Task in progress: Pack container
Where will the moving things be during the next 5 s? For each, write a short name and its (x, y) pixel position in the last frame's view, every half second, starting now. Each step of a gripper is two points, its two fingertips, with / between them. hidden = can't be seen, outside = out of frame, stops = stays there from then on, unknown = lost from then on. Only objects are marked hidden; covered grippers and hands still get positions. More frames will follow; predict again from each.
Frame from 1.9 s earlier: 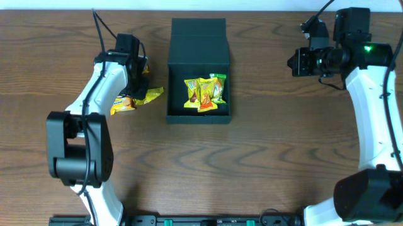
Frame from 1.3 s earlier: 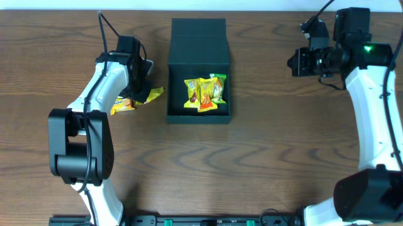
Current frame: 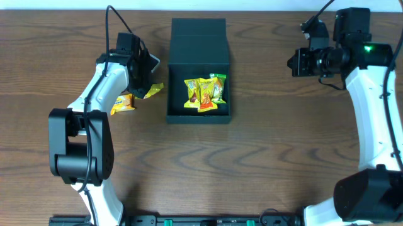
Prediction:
long yellow snack packet: (150, 91) (149, 87) (149, 85) (149, 85) (150, 76) (151, 67) (156, 30) (193, 36) (177, 58) (177, 70) (176, 78)
robot's left gripper: (137, 85)/(143, 89) (139, 87)/(140, 88) (134, 47)/(140, 49) (132, 82)/(155, 88) (140, 87)/(156, 91) (144, 90)/(145, 90) (148, 41)/(148, 41) (192, 47)/(193, 47) (180, 70)/(180, 70) (180, 84)/(180, 84) (180, 88)/(180, 88)

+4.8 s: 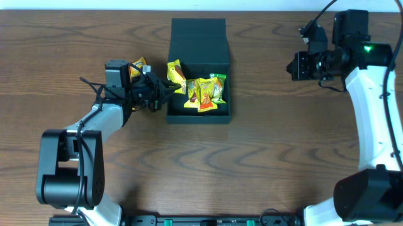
long yellow snack packet: (176, 77) (176, 80) (177, 78) (180, 86) (180, 92) stops
robot's left gripper: (180, 87)/(180, 86) (179, 89)/(179, 89) (181, 87)/(182, 87) (179, 88)/(187, 68) (180, 83)/(187, 64) (134, 37)/(156, 27) (58, 77)/(95, 67) (56, 78)/(93, 68) stops
robot's right gripper: (288, 68)/(288, 68) (288, 68)/(288, 68) (287, 69)/(287, 69) (287, 69)/(287, 69) (283, 69)/(283, 69) (253, 58)/(253, 58) (186, 95)/(186, 95) (186, 97)/(186, 97) (185, 95)/(185, 95) (182, 92)/(182, 92) (185, 97)/(185, 97)

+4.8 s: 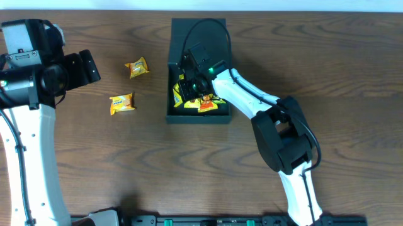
orange-yellow packet with white label: (122, 104) (122, 104) (122, 104) (122, 104) (122, 104) (122, 104) (122, 104) hidden (122, 104) (122, 102) (120, 95)
robot's left gripper: (55, 76)/(92, 65) (57, 76)/(93, 66) (57, 76)/(93, 66) (58, 75)/(95, 66) (79, 74)/(111, 67) (103, 95)/(132, 94) (93, 113)/(123, 107) (107, 108)/(135, 105) (111, 112)/(137, 106) (114, 108)/(130, 104) (114, 102)/(127, 99)
robot's right gripper: (183, 95)/(183, 95) (179, 99)/(179, 99) (182, 90)/(182, 90) (185, 88)/(185, 88) (240, 15)/(240, 15) (310, 25)/(310, 25) (318, 23)/(318, 23) stops

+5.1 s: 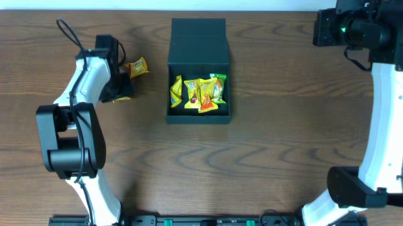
orange-yellow packet with white label: (120, 94) hidden hidden hidden hidden hidden hidden (190, 110) stops
robot's left gripper: (113, 97)/(126, 94) (146, 79)/(159, 78) (191, 93)/(204, 93) (185, 109)/(197, 108) (182, 113)/(194, 112) (183, 115)/(196, 115) (185, 106)/(198, 107) (180, 107)/(204, 108) (196, 100)/(197, 101) (196, 109)/(197, 109) (195, 110)/(195, 110)
robot's right gripper: (318, 24)/(318, 24) (351, 23)/(351, 23) outside outside outside stops

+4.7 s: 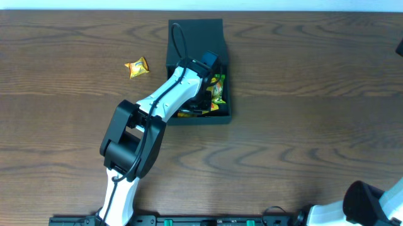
robot's left gripper: (194, 113)/(194, 113) (193, 103)/(193, 103) (194, 99)/(195, 99) (191, 104)/(192, 104) (197, 98)/(197, 98) (202, 109)/(202, 109) (195, 114)/(196, 114) (190, 114)/(191, 114) (190, 76)/(190, 76) (121, 63)/(139, 56) (128, 72)/(153, 63)

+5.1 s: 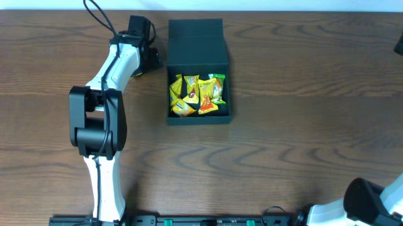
small yellow-orange packet: (137, 67) (137, 67) (137, 67) hidden hidden hidden hidden hidden hidden hidden (212, 111)
robot's left gripper: (128, 72)/(153, 64) (129, 69)/(152, 62) (131, 72)/(152, 65) (132, 70)/(142, 66) (131, 68)/(140, 65) (142, 52)/(152, 49) (198, 100)/(208, 100) (208, 109)/(218, 109) (208, 113)/(221, 113) (201, 114)/(222, 113) (207, 83)/(230, 84)
robot's right gripper: outside (382, 24)/outside (380, 24)/outside (381, 25)/outside (381, 24)/outside (382, 22)/outside outside (402, 27)/outside stops

